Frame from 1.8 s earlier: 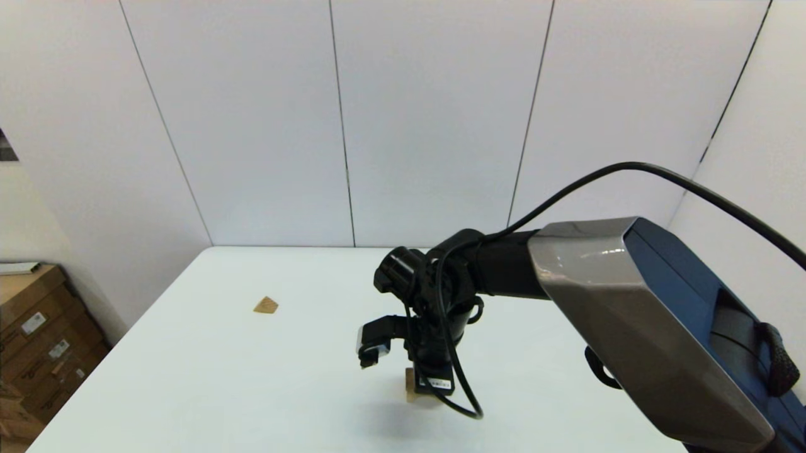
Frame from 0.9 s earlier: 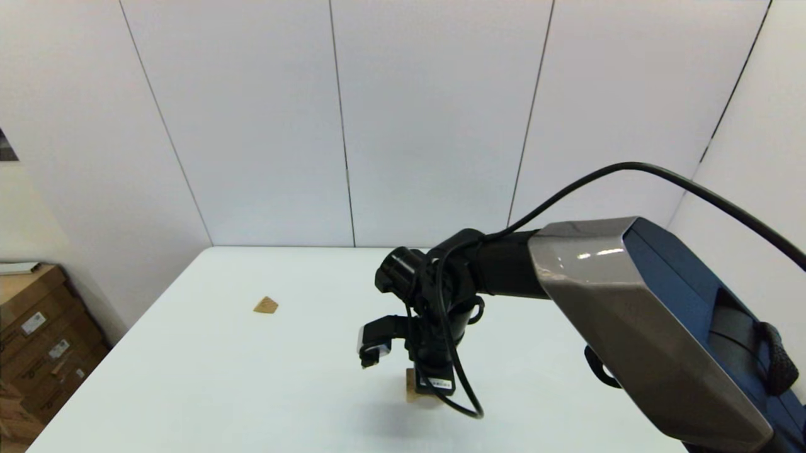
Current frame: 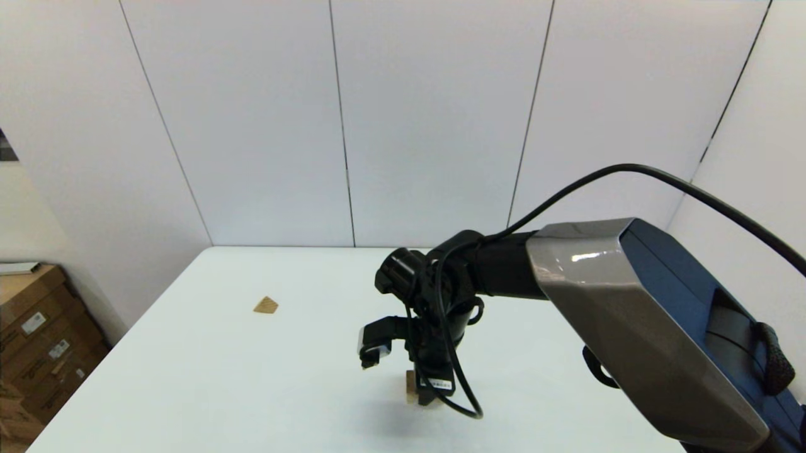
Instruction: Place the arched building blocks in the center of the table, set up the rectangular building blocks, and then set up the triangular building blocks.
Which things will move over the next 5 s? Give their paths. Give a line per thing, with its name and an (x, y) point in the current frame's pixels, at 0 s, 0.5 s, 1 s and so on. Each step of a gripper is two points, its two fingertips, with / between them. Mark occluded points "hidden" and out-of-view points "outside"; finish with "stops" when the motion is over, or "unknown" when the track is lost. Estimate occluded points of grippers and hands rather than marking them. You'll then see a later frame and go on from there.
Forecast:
robot's right gripper: (423, 395)/(422, 361) (426, 379)/(426, 328) (504, 263)/(522, 209) (683, 263)/(728, 198) outside outside outside outside outside outside outside

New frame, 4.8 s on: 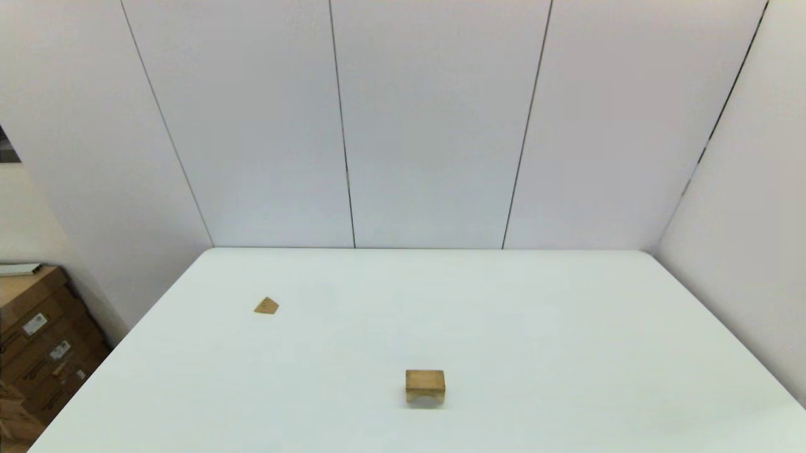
robot's left gripper: outside outside outside outside outside outside/(69, 422) (19, 299)/(110, 307) (89, 267)/(162, 259) (148, 280)/(208, 260) (177, 279)/(232, 267) (159, 279)/(208, 295)

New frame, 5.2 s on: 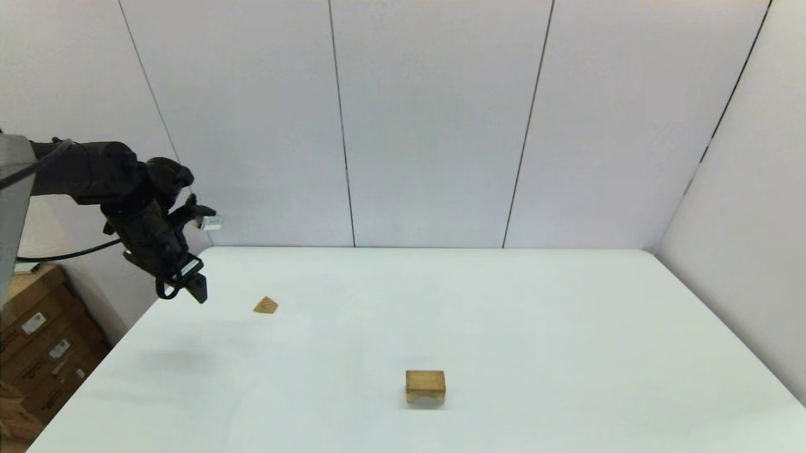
robot's left gripper: (163, 274)/(201, 299) (192, 273)/(194, 314) (225, 275)/(215, 317) (256, 275)/(246, 317) (262, 275)/(254, 316) (264, 275)/(256, 316) (261, 285)/(246, 325) (263, 286)/(248, 327) (273, 281)/(259, 321) (273, 281)/(259, 321) (266, 279)/(252, 319)

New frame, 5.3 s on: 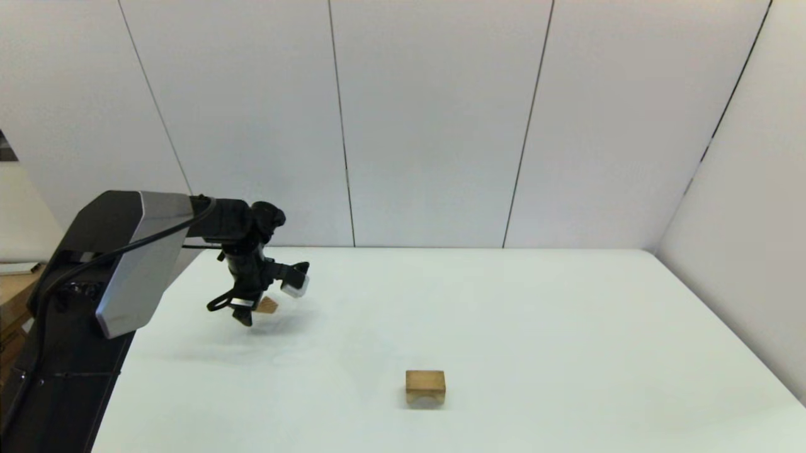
robot's left gripper: (265, 282)/(249, 322) (263, 286)/(244, 325) (264, 289)/(245, 328) (268, 290)/(249, 329) (270, 287)/(251, 326) (268, 288)/(248, 328) (265, 290)/(245, 329) (265, 293)/(243, 332) (266, 293)/(244, 332) (262, 301)/(250, 322) (258, 307)/(254, 315)

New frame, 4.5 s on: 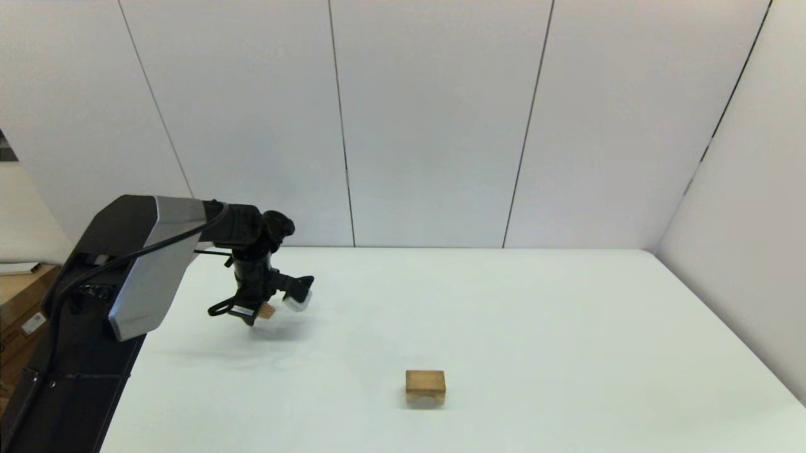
triangular wooden block: (263, 310) (259, 305) (255, 300) (268, 294) (291, 287) (329, 301) (365, 325) (384, 343) (390, 351) hidden hidden
robot's left gripper: (261, 301)/(250, 322) (258, 307)/(254, 315) (250, 297)/(247, 305) (251, 285)/(248, 294) (280, 277)/(276, 286) (324, 292)/(322, 302) (364, 321)/(364, 332) (378, 335)/(380, 347) (392, 349)/(395, 361) (425, 356)/(429, 369) (416, 348)/(417, 361)

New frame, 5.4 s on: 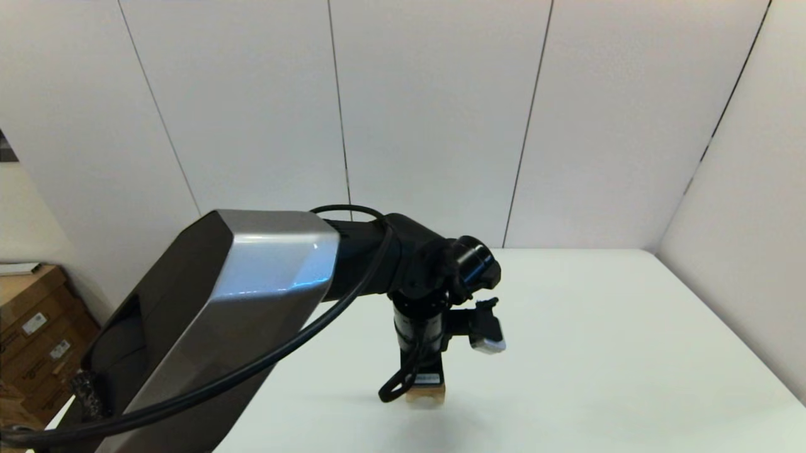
robot's left gripper: (419, 353)/(420, 366) (416, 364)/(416, 377) (417, 368)/(417, 382) (418, 367)/(418, 380) (421, 363)/(421, 376) (420, 363)/(420, 377) (420, 362)/(419, 375) (419, 360)/(418, 373) (421, 364)/(419, 377) stops

